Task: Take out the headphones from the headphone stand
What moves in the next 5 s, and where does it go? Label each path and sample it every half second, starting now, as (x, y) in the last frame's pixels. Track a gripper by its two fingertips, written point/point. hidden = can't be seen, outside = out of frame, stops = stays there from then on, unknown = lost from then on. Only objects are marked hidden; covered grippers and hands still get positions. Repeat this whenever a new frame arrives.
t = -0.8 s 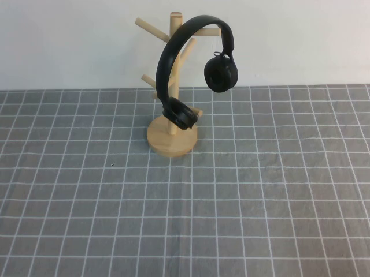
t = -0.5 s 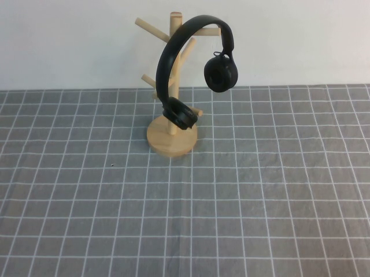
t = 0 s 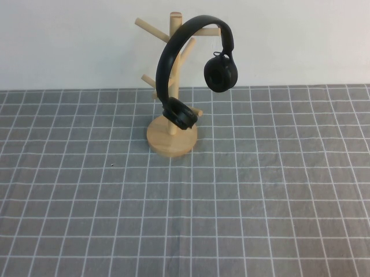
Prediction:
black headphones: (197, 72) (197, 72) (197, 72) (197, 72) (197, 72) (197, 72) (197, 72) (197, 72) (197, 72) (201, 62) (230, 62)
robot's right gripper: outside outside outside outside outside (319, 148)/(319, 148) (190, 64)/(210, 73) (161, 52)/(181, 66) (153, 51)/(168, 64) (157, 53)/(160, 55) (168, 9)/(172, 11)

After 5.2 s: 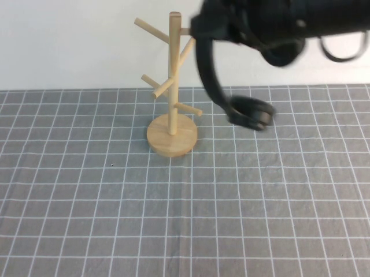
black headphones: (249, 64) (280, 179) (254, 199) (244, 197) stops
robot's right gripper: (203, 43)/(208, 45) (231, 167)/(235, 168) (197, 195)/(200, 196) (193, 197)/(212, 202) (257, 169)/(257, 169) (326, 179)/(326, 179) (351, 190)/(351, 190) outside outside stops

